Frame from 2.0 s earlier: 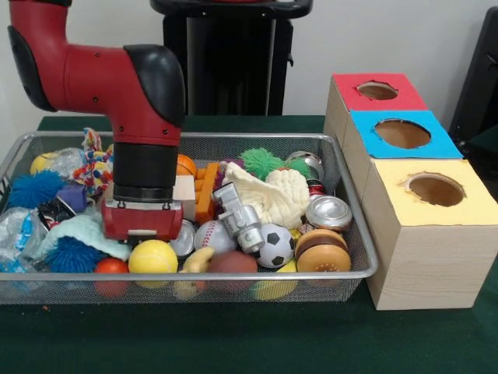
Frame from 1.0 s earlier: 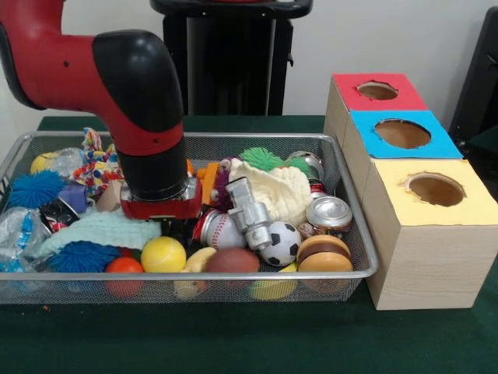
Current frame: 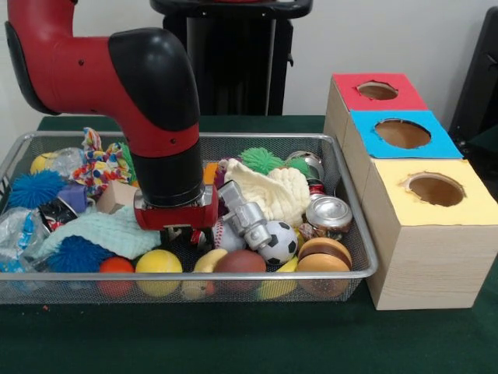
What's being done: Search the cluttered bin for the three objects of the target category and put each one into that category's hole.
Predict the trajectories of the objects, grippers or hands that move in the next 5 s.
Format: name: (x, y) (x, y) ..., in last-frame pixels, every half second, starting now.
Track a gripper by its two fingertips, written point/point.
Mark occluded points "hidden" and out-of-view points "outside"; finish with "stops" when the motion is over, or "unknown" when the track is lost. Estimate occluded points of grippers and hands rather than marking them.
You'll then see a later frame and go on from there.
yellow plush duck: (202, 275) (202, 275) (202, 275) (205, 272) (207, 268) (208, 266) (209, 264) (210, 262) (207, 261) (207, 259) (208, 229)
white baseball: (227, 236) (227, 236) (227, 236) (228, 236) (229, 236) (228, 237) (229, 238) (231, 236) (230, 235) (230, 235) (233, 222)
silver toy camera: (245, 216) (245, 216) (245, 216) (246, 215) (247, 214) (247, 214) (248, 214) (248, 212) (247, 211) (247, 210) (258, 202)
yellow tennis ball: (159, 273) (159, 273) (159, 273) (158, 271) (160, 269) (165, 268) (167, 267) (163, 259) (166, 261) stops
gripper: (202, 265)/(174, 267) (203, 265)/(174, 267) (203, 265)/(174, 267) (204, 263)/(175, 265) (206, 246)/(176, 249) (217, 240)/(184, 243) (216, 276)/(184, 279) (217, 276)/(188, 278) (210, 279)/(200, 279) (208, 277)/(208, 277) (222, 229)/(222, 229)

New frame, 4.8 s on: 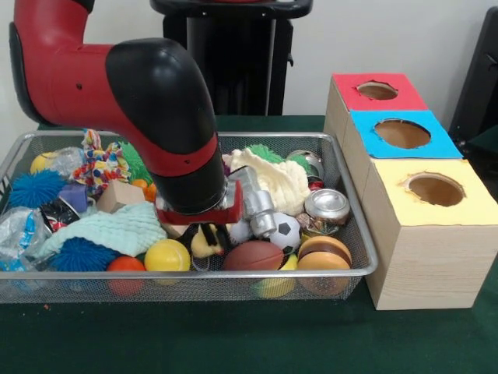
yellow plush duck: (208, 240) (210, 204) (216, 195) stops
white baseball: (233, 226) (234, 214) (234, 220) stops
silver toy camera: (254, 203) (266, 200) stops
gripper: (217, 245)/(217, 245) (224, 202)/(224, 202) (234, 184)/(234, 184) (273, 137)/(273, 137) (243, 188)/(211, 188) (160, 210)/(126, 206) (172, 155)/(143, 153) (158, 187)/(127, 184) (166, 175)/(136, 172) (199, 178)/(168, 175) (221, 194)/(190, 192)

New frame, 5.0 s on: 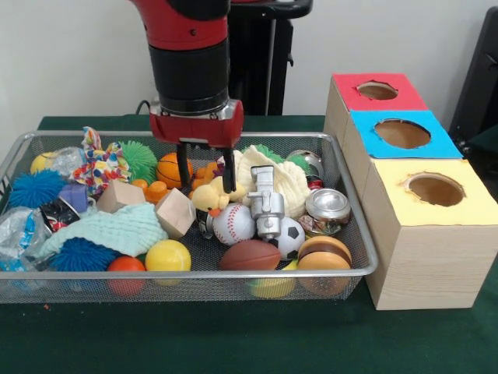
yellow plush duck: (218, 194) (216, 195) (220, 188) (215, 171) (194, 179) (190, 183) (188, 187) (191, 196) stops
gripper: (219, 192)/(188, 190) (228, 206)/(198, 203) (244, 202)/(216, 200) (247, 169)/(220, 167) (239, 165)/(214, 163) (211, 176)/(187, 174) (199, 177)/(173, 175) (176, 159)/(147, 156) (167, 154)/(136, 151) (196, 163)/(167, 161) (198, 188)/(171, 187)

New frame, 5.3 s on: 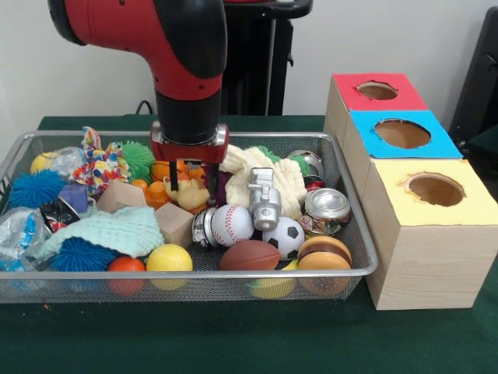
yellow plush duck: (188, 194) (192, 189) (200, 173) (216, 135) (234, 93) (289, 34) (328, 7) (332, 24) (338, 44) (348, 49) (352, 57)
gripper: (205, 194)/(178, 194) (202, 201)/(189, 201) (201, 196)/(195, 196) (218, 133)/(214, 133) (237, 108)/(233, 108) (295, 49)/(291, 49) (333, 8)/(330, 8) (333, 41)/(330, 41) (337, 61)/(334, 61) (354, 58)/(351, 58) (351, 71)/(349, 70)

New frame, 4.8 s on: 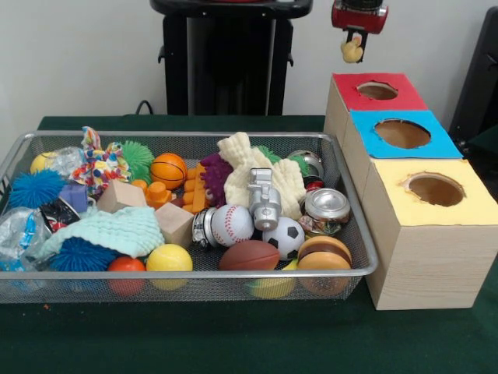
yellow plush duck: (352, 51) (352, 65) (356, 55) (360, 62) (362, 69) (366, 62) (380, 53) (387, 53) (363, 73) (352, 87) (352, 87)
gripper: (352, 61)/(350, 61) (352, 78)/(350, 77) (354, 68)/(351, 67) (359, 73)/(356, 73) (361, 86)/(358, 85) (363, 77)/(361, 77) (379, 64)/(377, 64) (390, 67)/(387, 67) (361, 84)/(359, 83) (352, 102)/(349, 101) (352, 101)/(351, 100)

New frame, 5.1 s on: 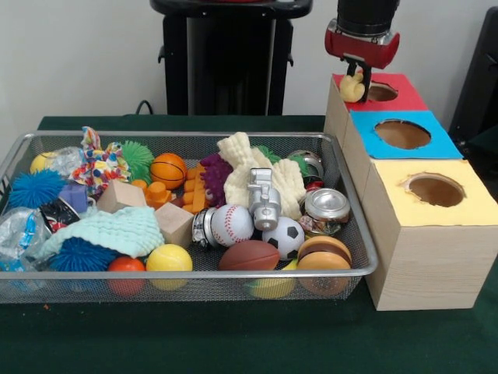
yellow plush duck: (352, 87) (360, 84) (378, 86) (378, 93) hidden (377, 86) (379, 92) stops
gripper: (353, 101)/(351, 100) (361, 98)/(359, 97) (386, 99)/(385, 98) (373, 123)/(371, 123) (377, 124)/(371, 122) (380, 113)/(370, 110) (388, 78)/(374, 75) (366, 91)/(345, 85) (355, 82)/(333, 77) (284, 57)/(262, 51) unknown

